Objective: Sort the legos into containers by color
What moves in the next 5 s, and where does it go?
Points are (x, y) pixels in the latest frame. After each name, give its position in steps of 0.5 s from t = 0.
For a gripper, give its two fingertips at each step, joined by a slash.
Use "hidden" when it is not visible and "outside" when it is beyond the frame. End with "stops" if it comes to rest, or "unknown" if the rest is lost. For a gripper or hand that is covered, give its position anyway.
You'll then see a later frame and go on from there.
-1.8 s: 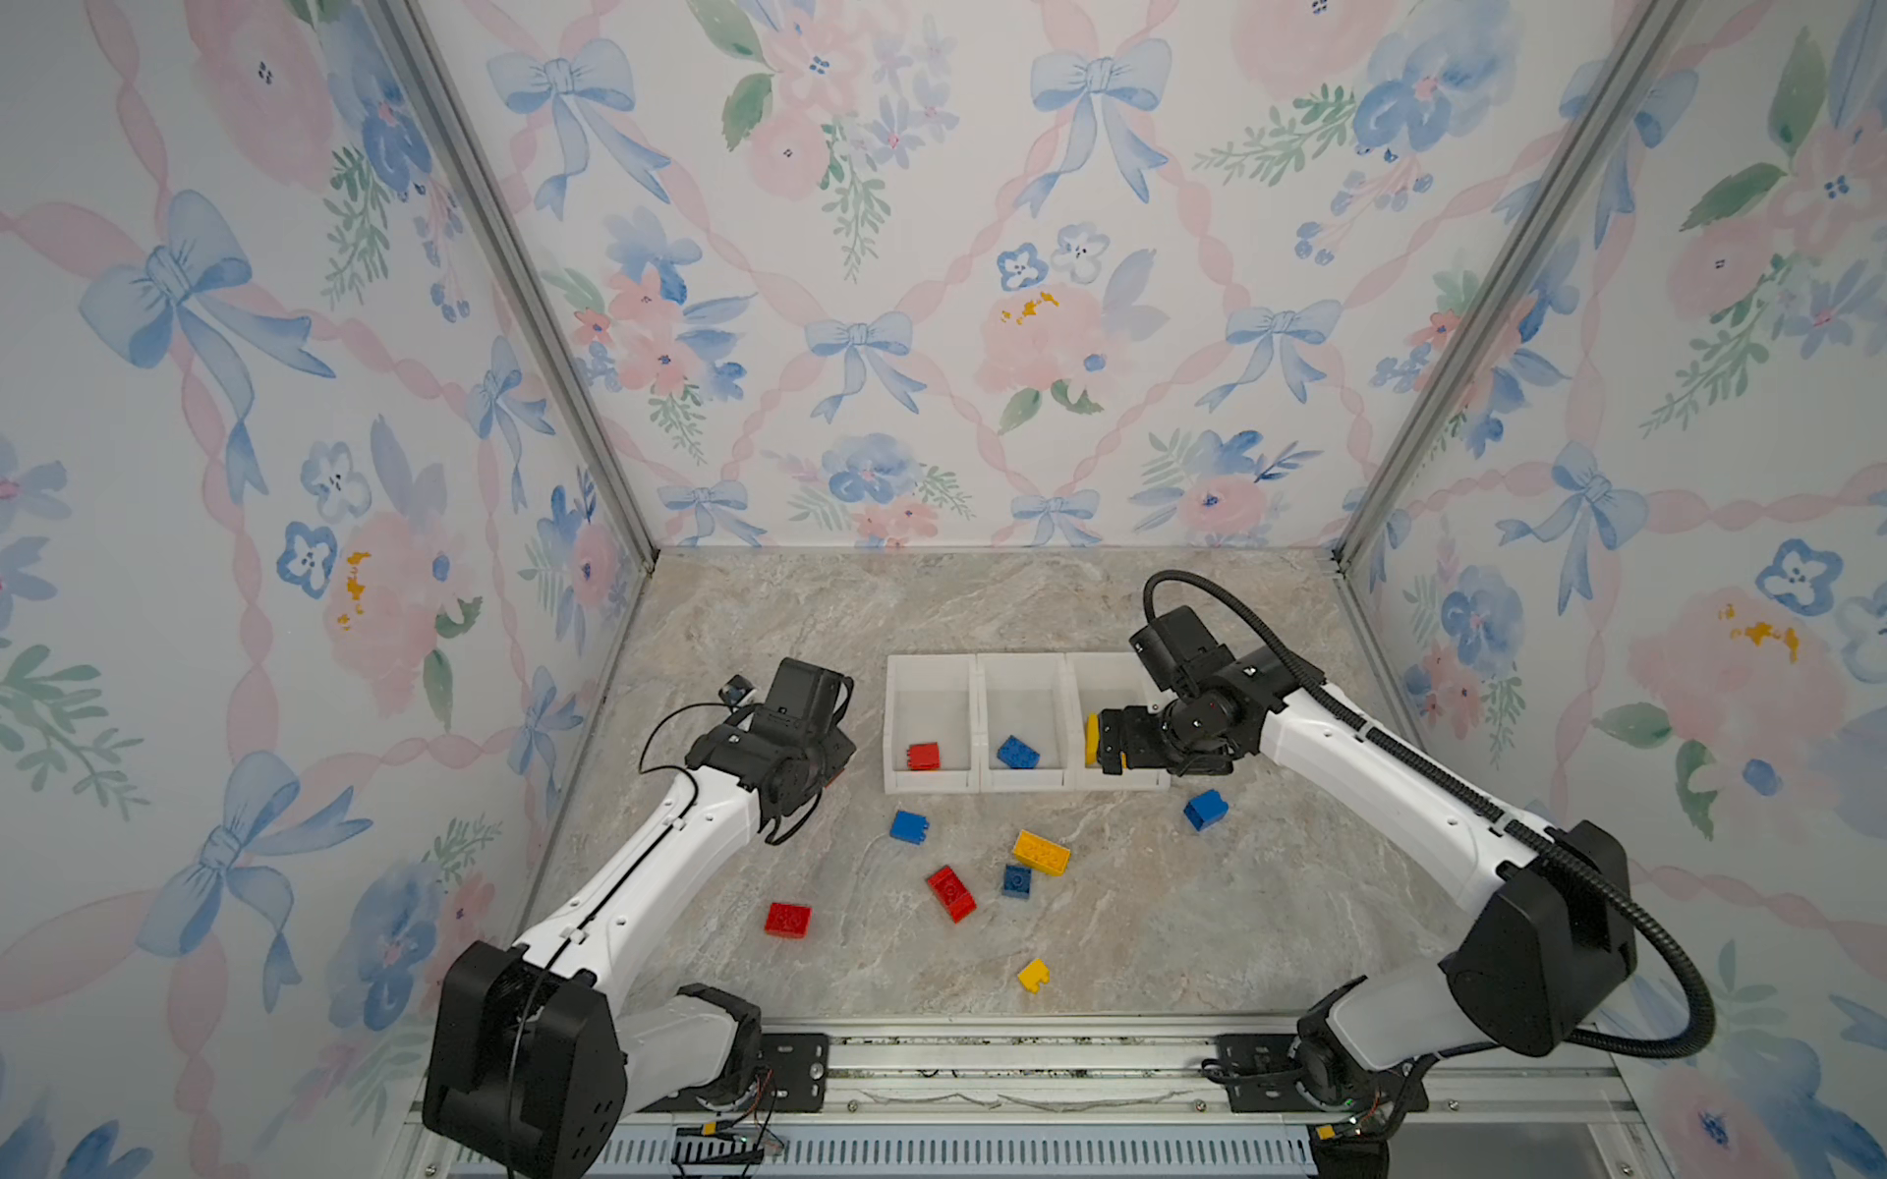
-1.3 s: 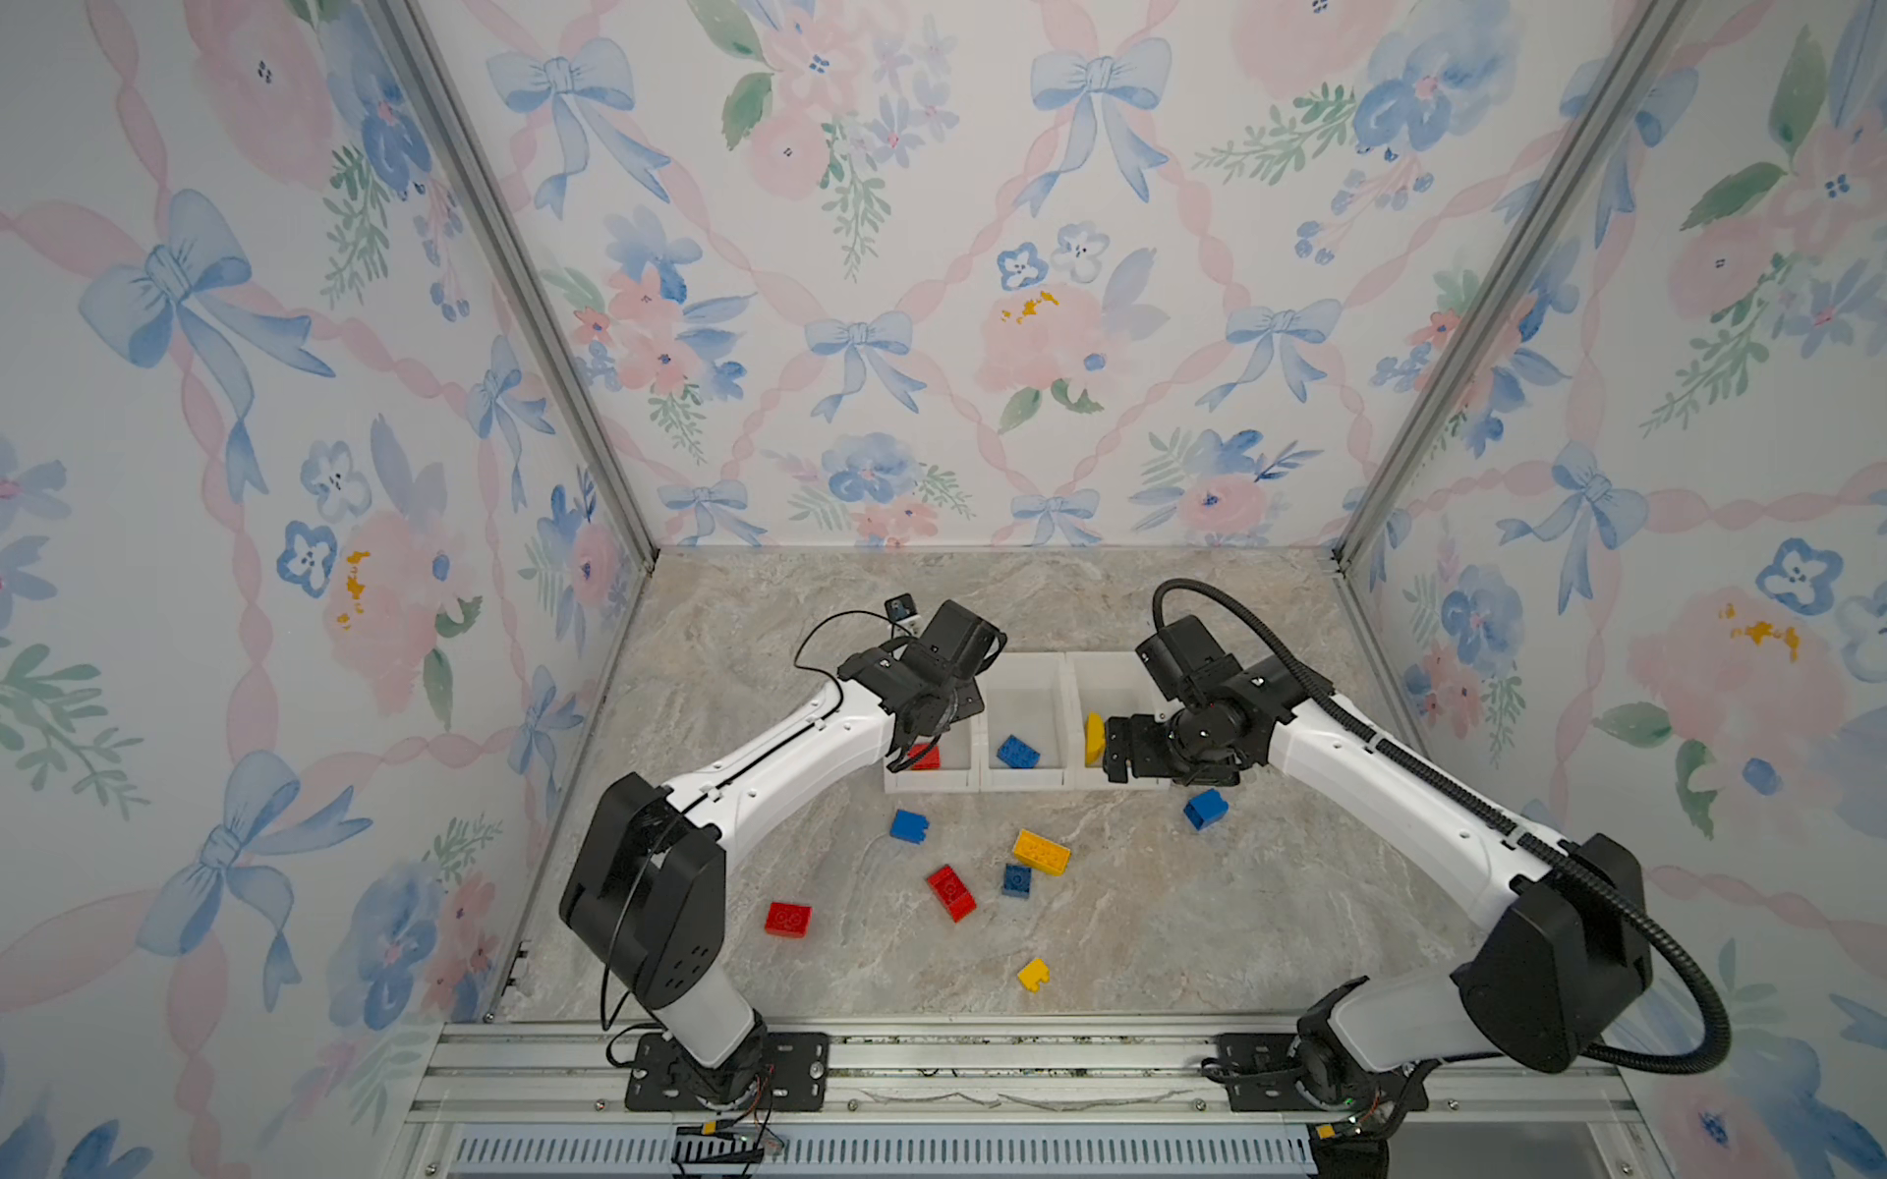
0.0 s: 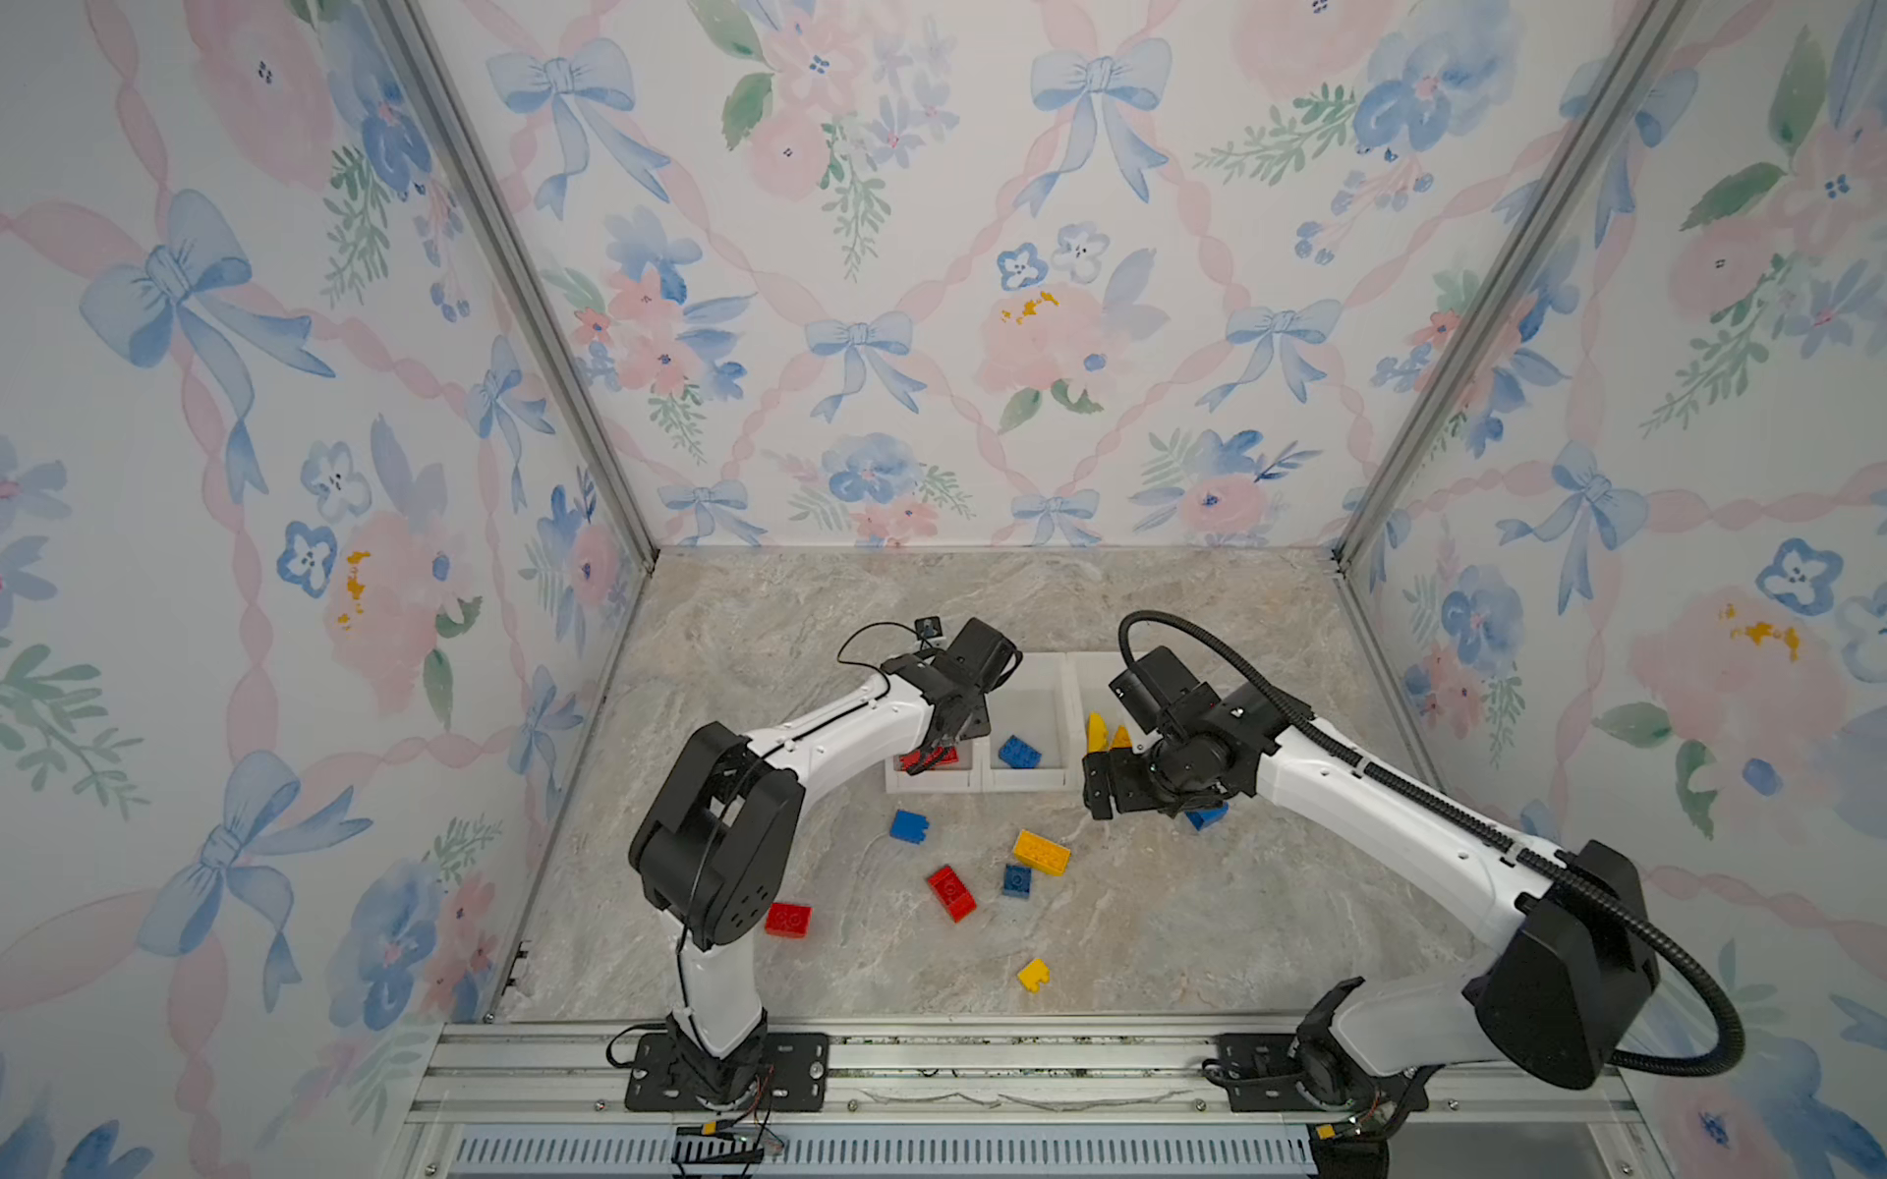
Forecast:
long yellow brick: (1041, 852) (1041, 852) (1041, 852) (1041, 852) (1042, 850) (1056, 825) (1099, 754) (1117, 714) stops
robot's left gripper: (926, 728)/(966, 716) (896, 741)/(946, 722) (867, 773)/(922, 747) (855, 784)/(909, 754) stops
robot's right gripper: (1086, 801)/(1160, 794) (1050, 865)/(1104, 825) (1042, 876)/(1080, 829) (1037, 875)/(1062, 836) (1041, 868)/(1055, 845) (1045, 854)/(1058, 835) (1101, 765)/(1121, 753) (1113, 723)/(1133, 716) (1106, 718)/(1136, 707) (1106, 710)/(1145, 699) (1143, 734)/(1201, 736)

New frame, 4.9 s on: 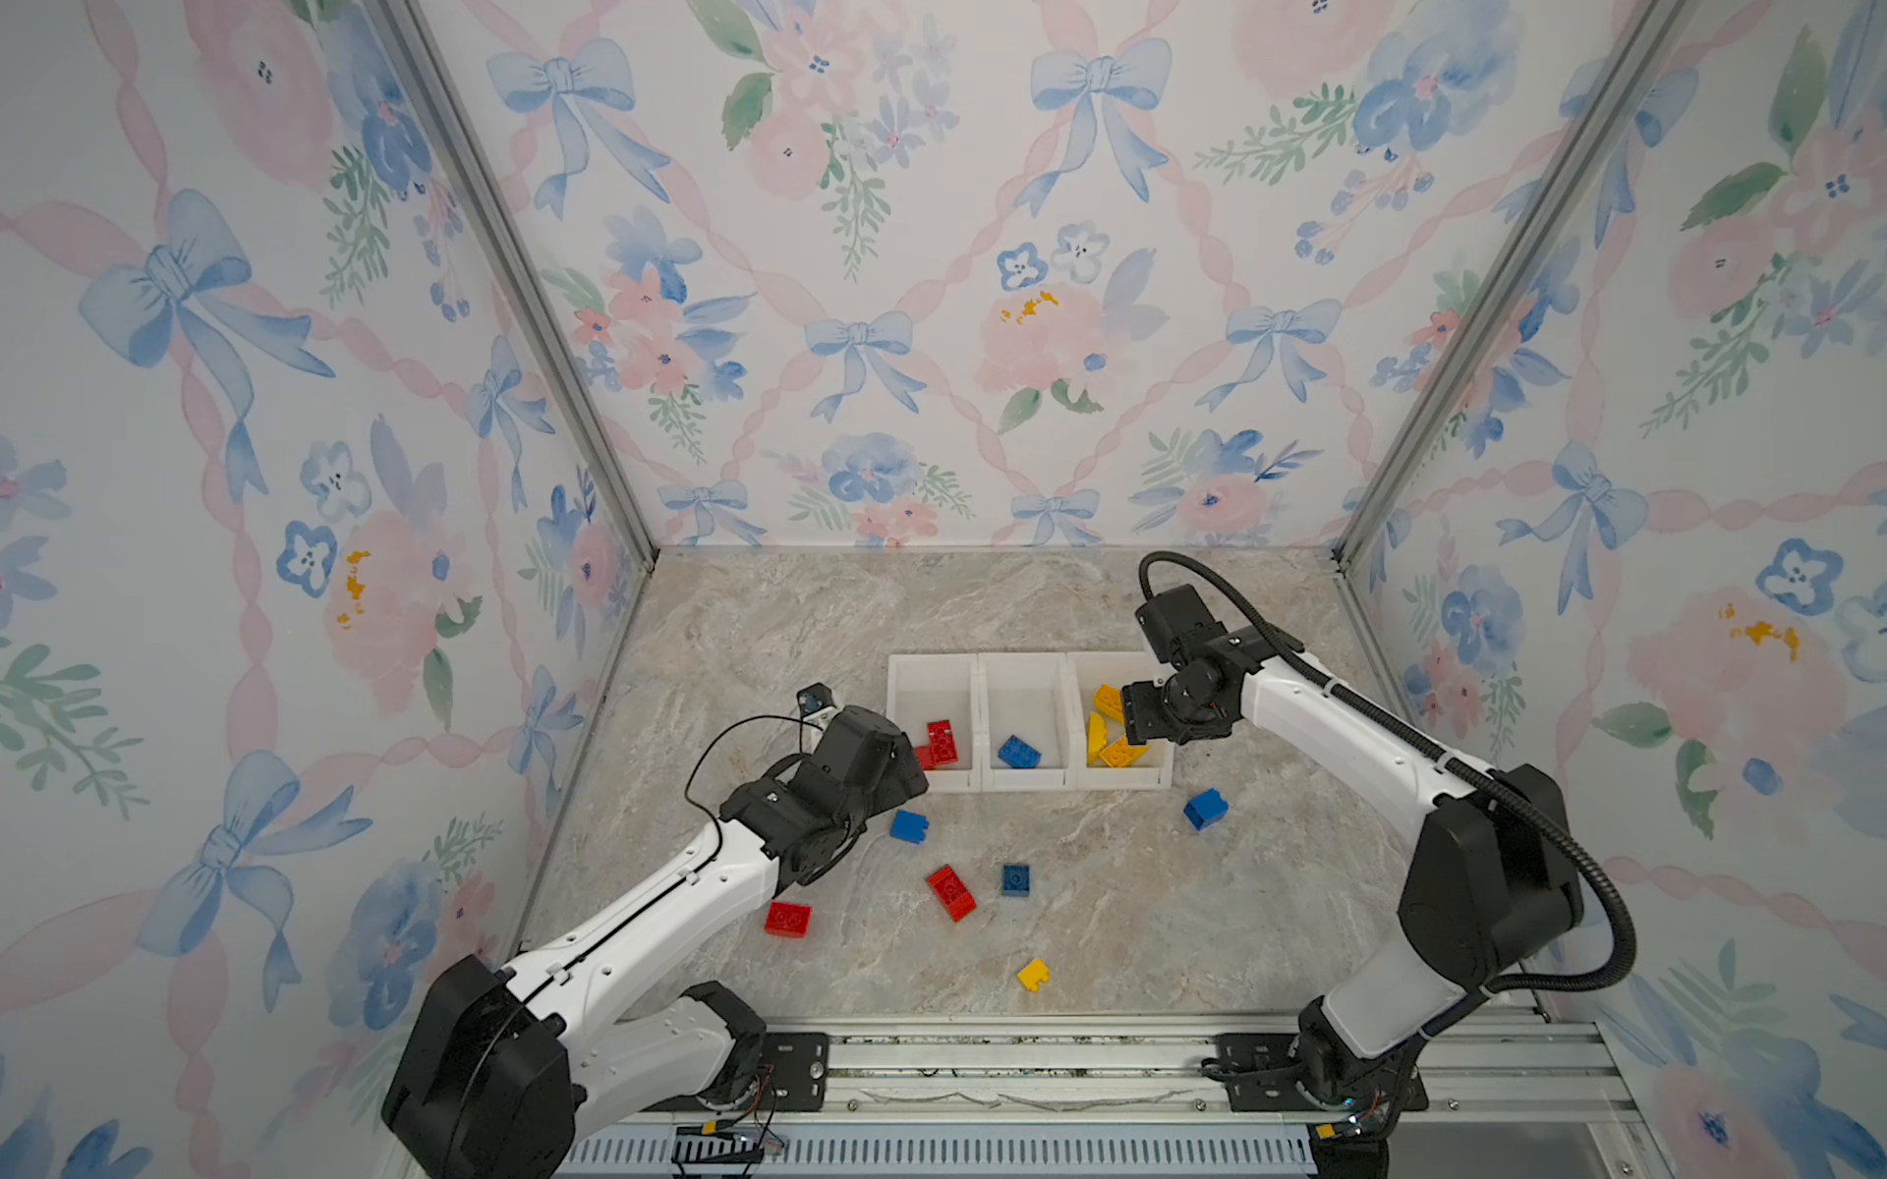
robot's left gripper: (847, 794)/(910, 757) (847, 794)/(910, 758) (847, 794)/(911, 759) (847, 794)/(911, 759) (845, 795)/(909, 759) (843, 799)/(907, 763) (842, 802)/(906, 766) (837, 816)/(902, 781) (837, 819)/(901, 783) (835, 827)/(898, 790) (825, 839)/(887, 796)
robot's right gripper: (1131, 727)/(1185, 723) (1201, 769)/(1262, 800) (1198, 779)/(1251, 819) (1194, 793)/(1235, 828) (1201, 800)/(1222, 818) (1211, 794)/(1231, 811) (1114, 741)/(1140, 747) (1039, 732)/(1064, 730) (1017, 723)/(1039, 718) (1021, 724)/(1055, 716) (1018, 718)/(1058, 709)

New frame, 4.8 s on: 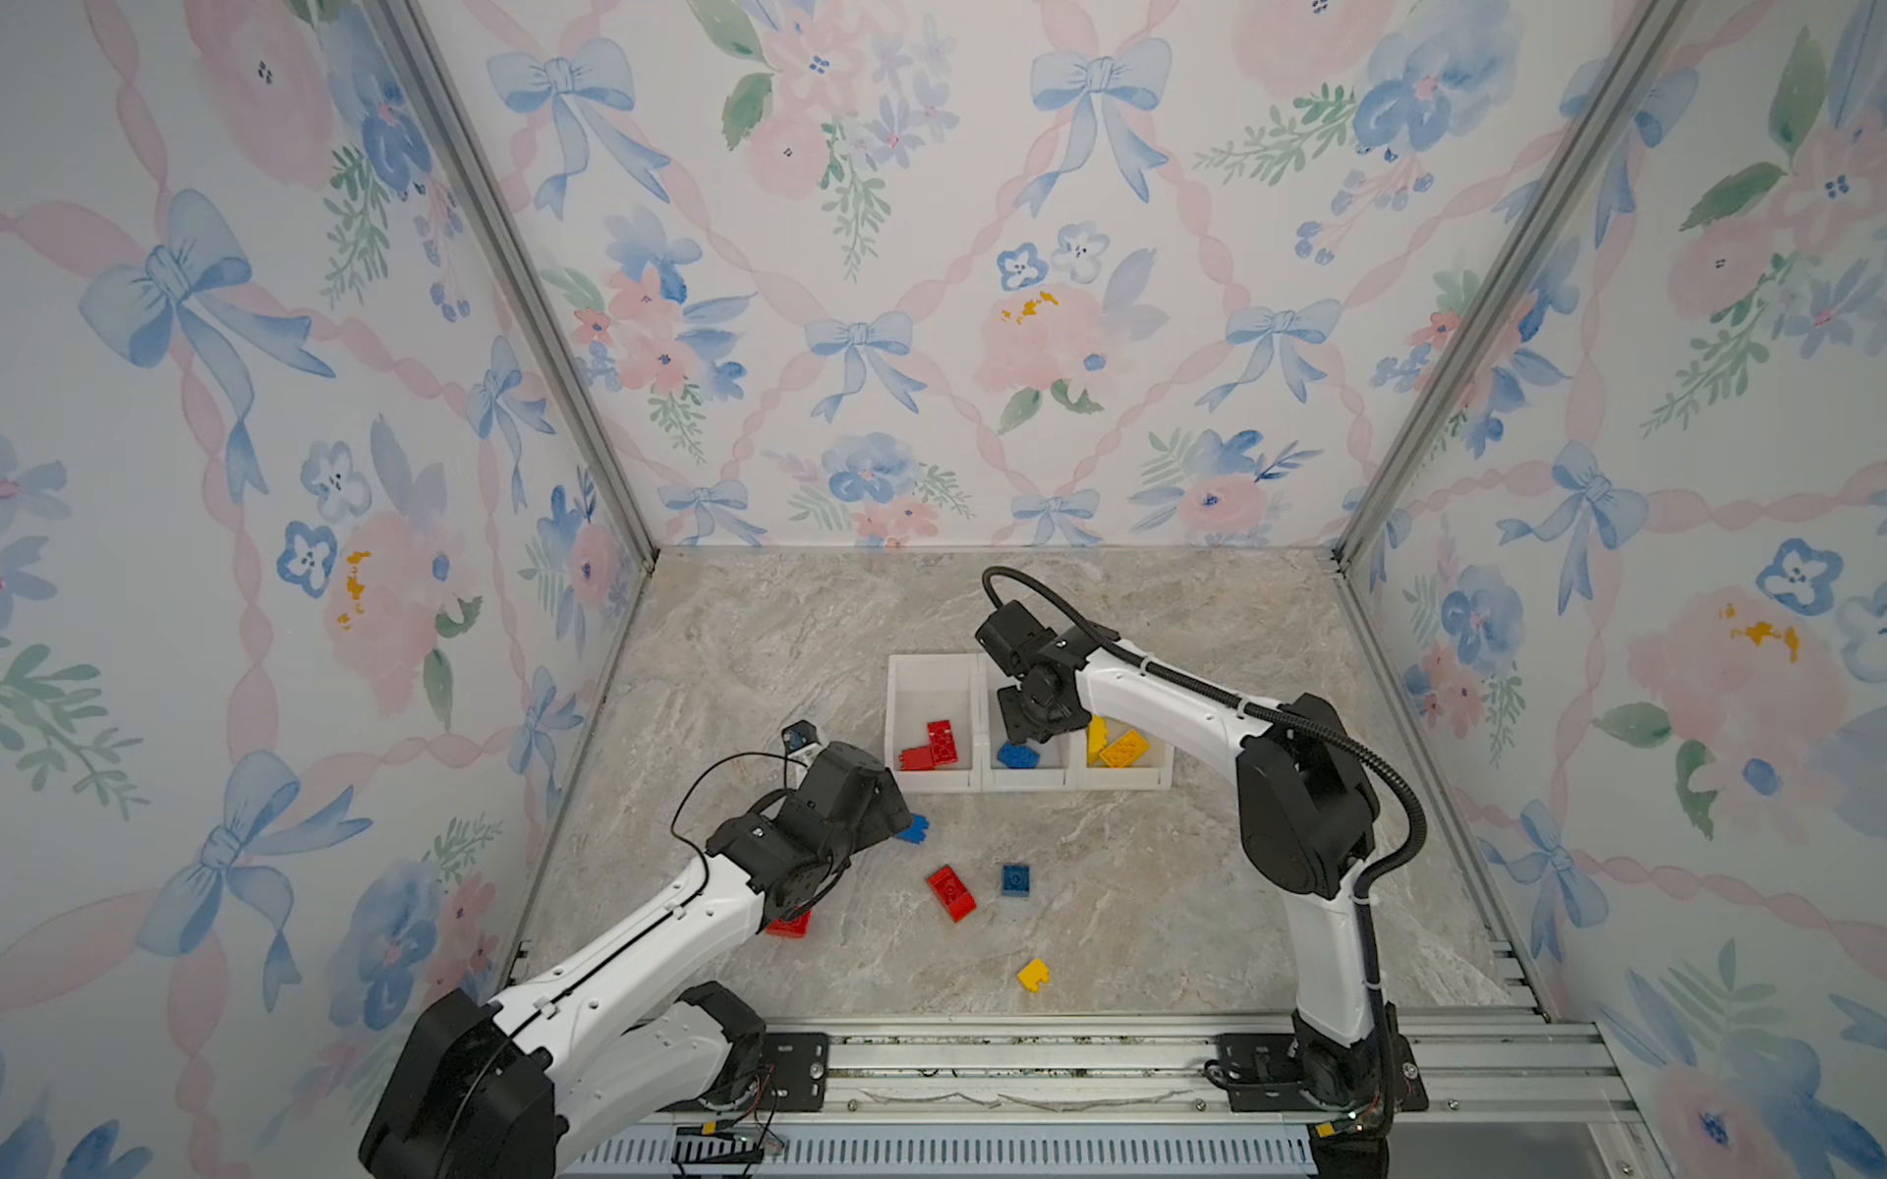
robot's left gripper: (832, 832)/(895, 793) (806, 867)/(862, 818) (787, 927)/(834, 873) (787, 934)/(832, 879) (775, 955)/(818, 901) (774, 961)/(808, 912) (780, 950)/(803, 918) (793, 923)/(808, 903) (877, 779)/(896, 766) (933, 707)/(954, 702) (928, 702)/(947, 698)
robot's right gripper: (1019, 724)/(1056, 716) (1017, 708)/(1068, 699) (1018, 732)/(1079, 720) (1021, 736)/(1085, 724) (1019, 738)/(1083, 726) (1020, 742)/(1084, 730) (1024, 745)/(1089, 733) (1036, 749)/(1101, 738) (1054, 765)/(1121, 758) (1066, 766)/(1133, 762) (1086, 771)/(1155, 771)

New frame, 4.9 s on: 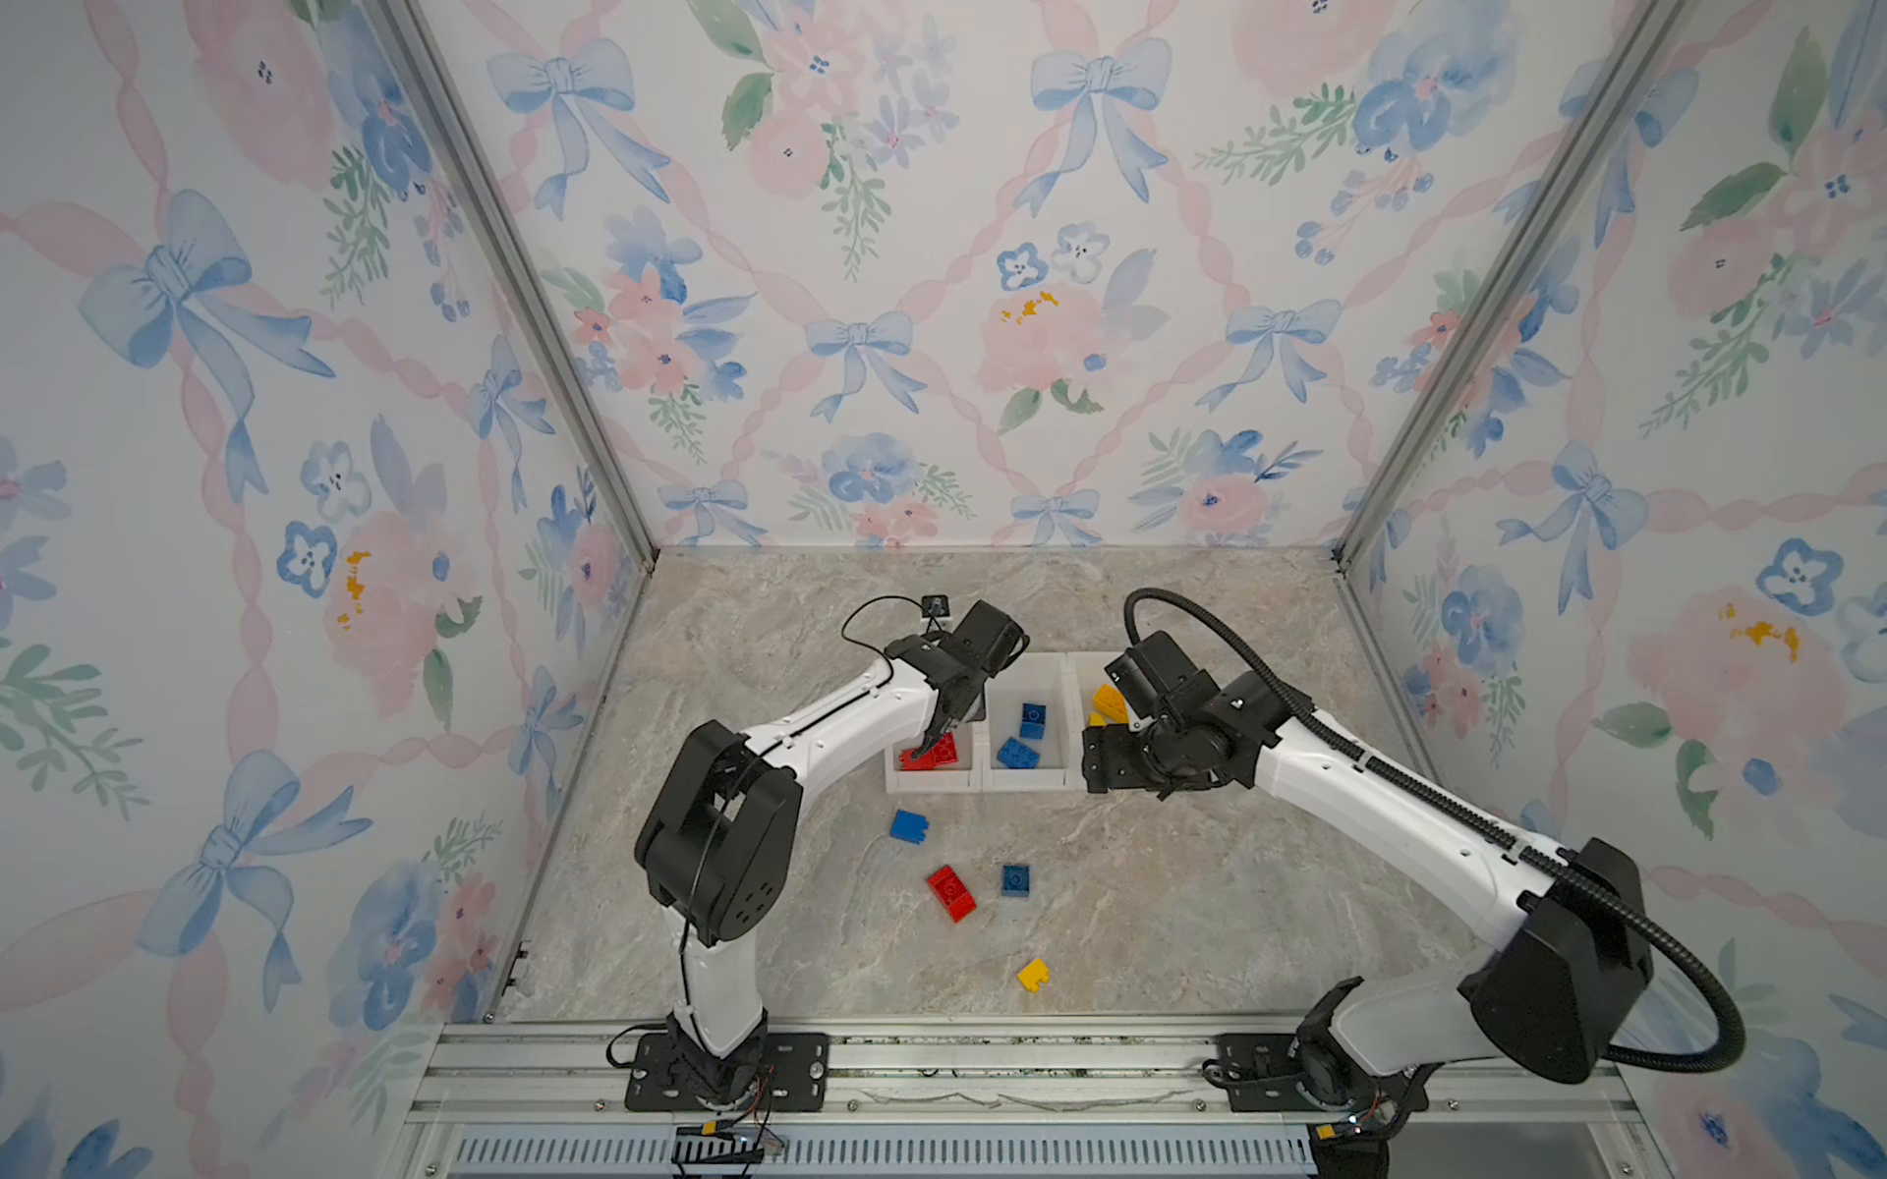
dark blue square brick: (1017, 878) (1017, 878) (1017, 878) (1017, 878) (1017, 878) hidden hidden hidden hidden hidden (1005, 716)
robot's left gripper: (926, 702)/(946, 699) (922, 712)/(962, 706) (917, 716)/(964, 707) (895, 750)/(950, 734) (870, 786)/(926, 765) (866, 793)/(923, 770) (862, 798)/(920, 773) (859, 805)/(919, 779) (862, 813)/(921, 786) (860, 833)/(921, 805) (862, 835)/(923, 808)
robot's right gripper: (1085, 769)/(1154, 768) (1087, 776)/(1156, 776) (1069, 789)/(1137, 788) (1021, 835)/(1089, 834) (998, 873)/(1058, 872) (998, 878)/(1047, 878) (1003, 880)/(1036, 880) (1008, 872)/(1033, 871) (1015, 778)/(1041, 778) (1014, 707)/(1038, 705) (996, 695)/(1019, 693)

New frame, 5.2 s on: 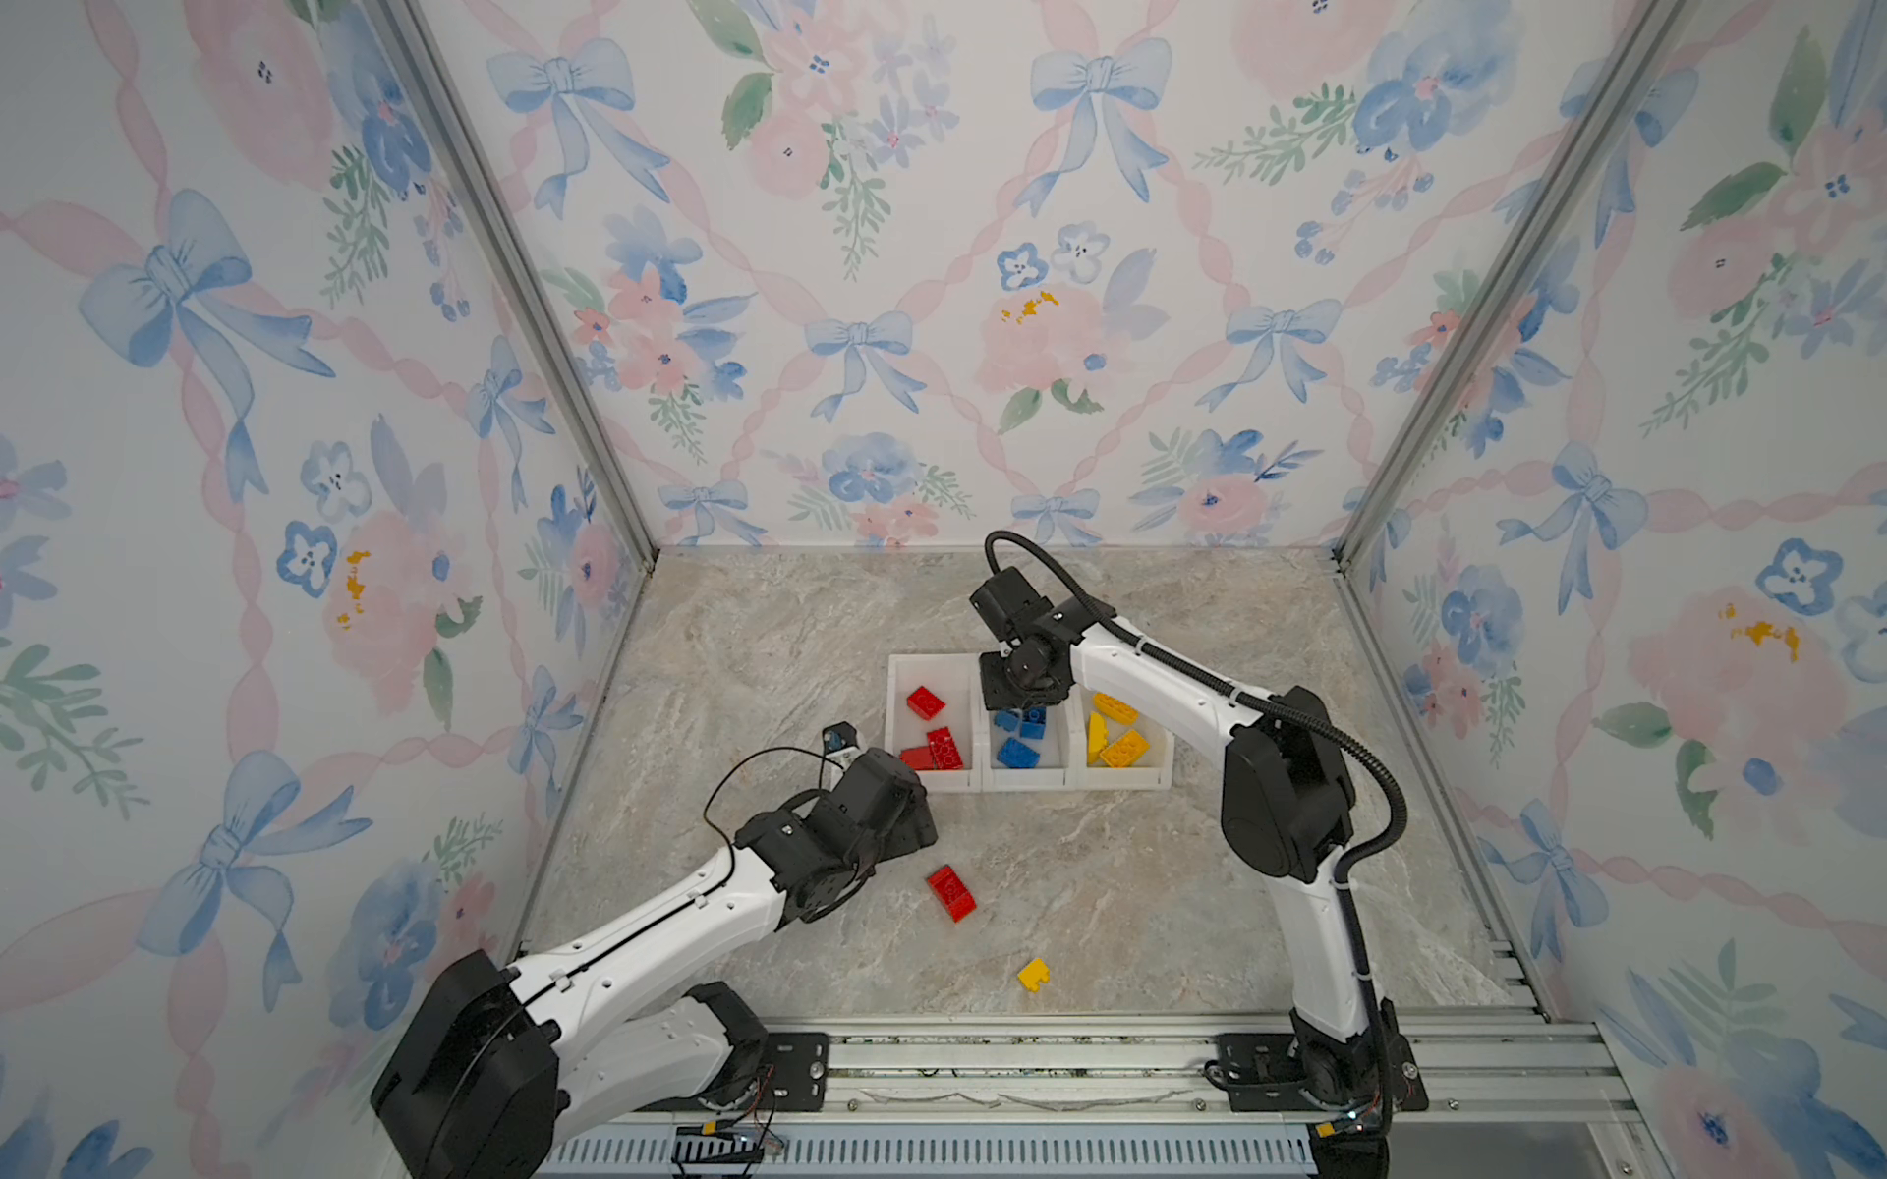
robot's left gripper: (863, 835)/(924, 808) (865, 842)/(924, 819) (890, 831)/(941, 823) (900, 822)/(946, 820) (891, 830)/(937, 830) (902, 829)/(932, 829) (919, 829)/(946, 829) (999, 780)/(1028, 783) (1047, 734)/(1076, 738) (1018, 733)/(1046, 734) (998, 733)/(1052, 736)
robot's right gripper: (991, 694)/(1025, 691) (998, 699)/(1038, 697) (1025, 721)/(1078, 720) (1045, 741)/(1103, 743) (1051, 751)/(1110, 754) (1054, 754)/(1114, 758) (1069, 767)/(1130, 772) (1092, 777)/(1154, 785) stops

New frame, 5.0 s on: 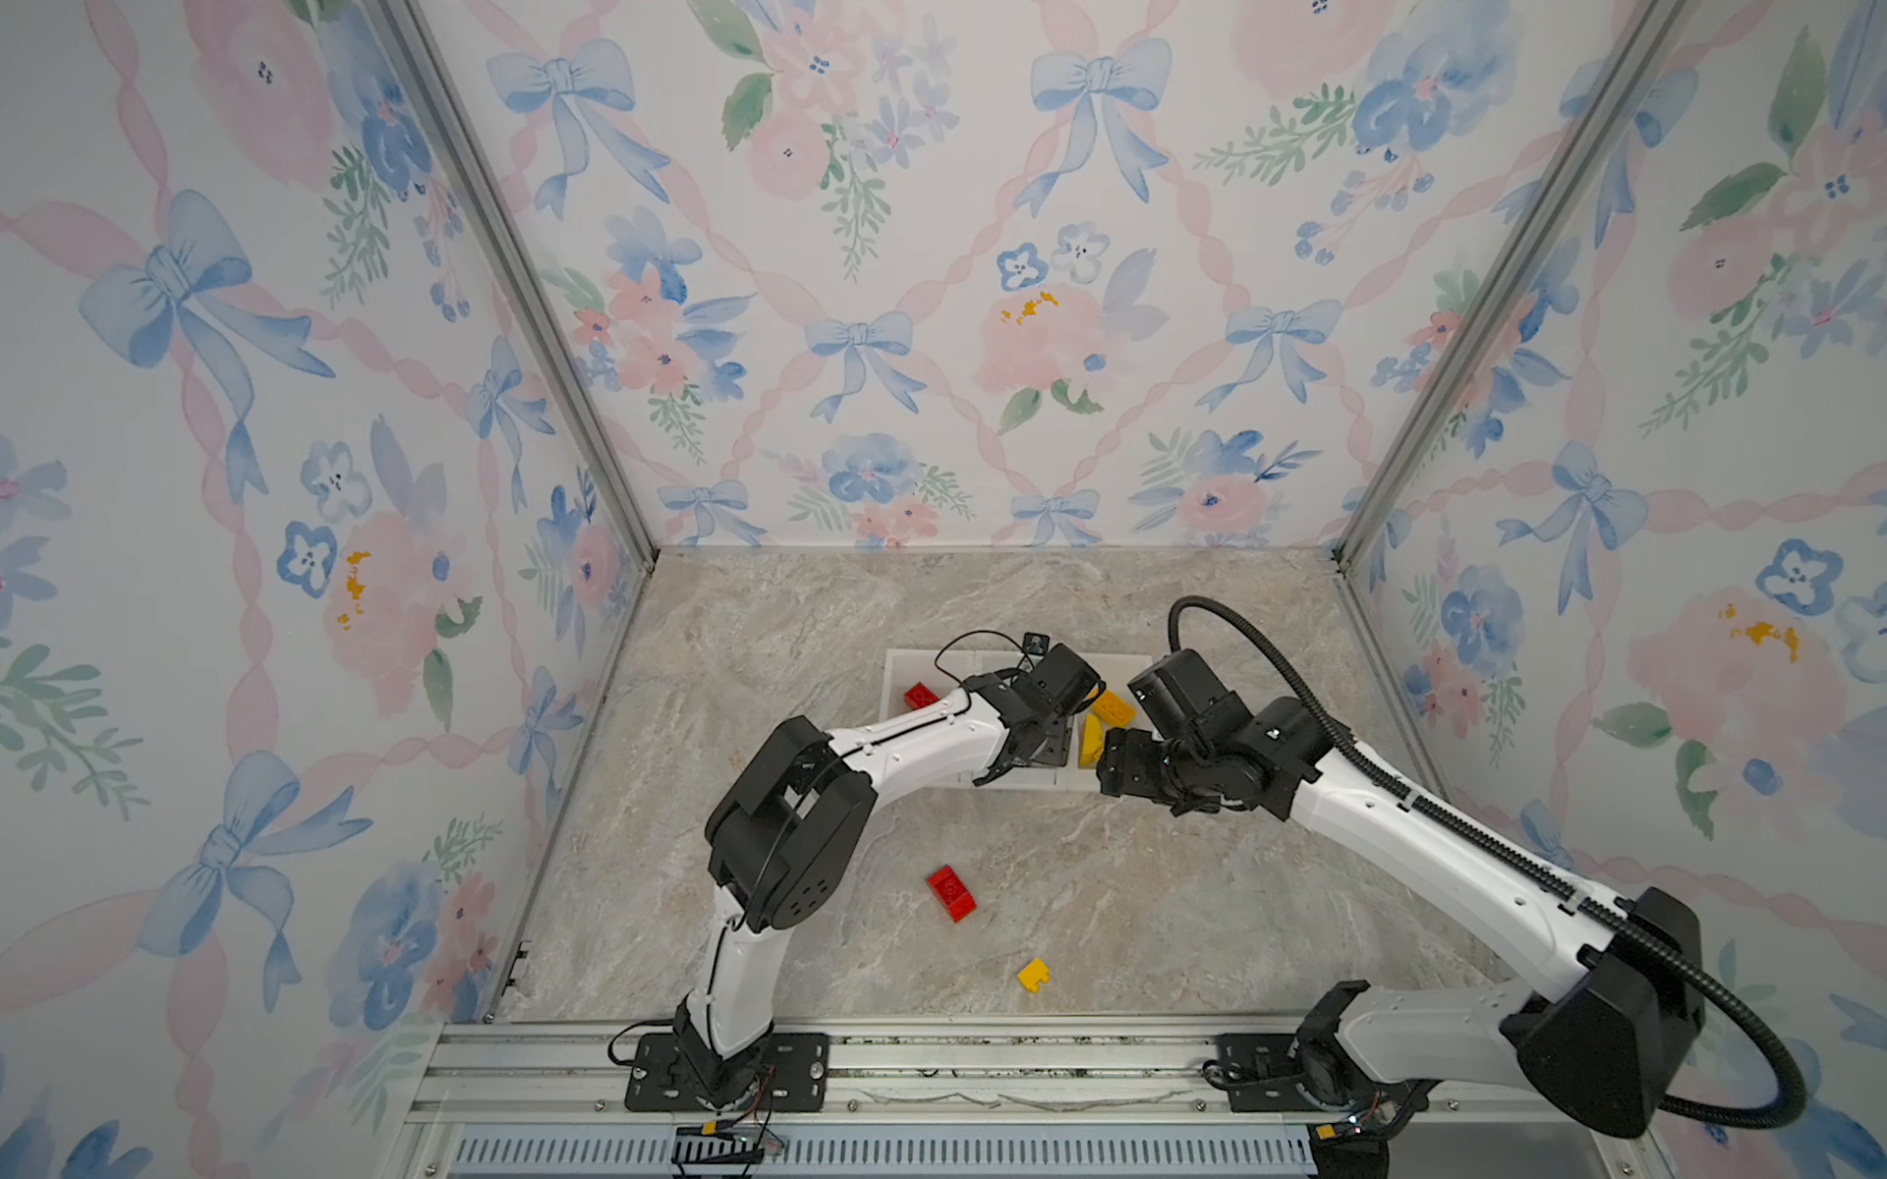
long red brick: (952, 890) (952, 890) (952, 890) (952, 890) hidden hidden hidden hidden hidden hidden (929, 734)
robot's left gripper: (998, 733)/(1052, 736) (988, 753)/(1047, 752) (953, 840)/(1012, 830) (932, 898)/(989, 880) (930, 911)/(981, 891) (936, 911)/(968, 898) (939, 907)/(959, 898) (948, 799)/(969, 792) (932, 720)/(953, 716) (931, 700)/(951, 698) (929, 701)/(961, 698)

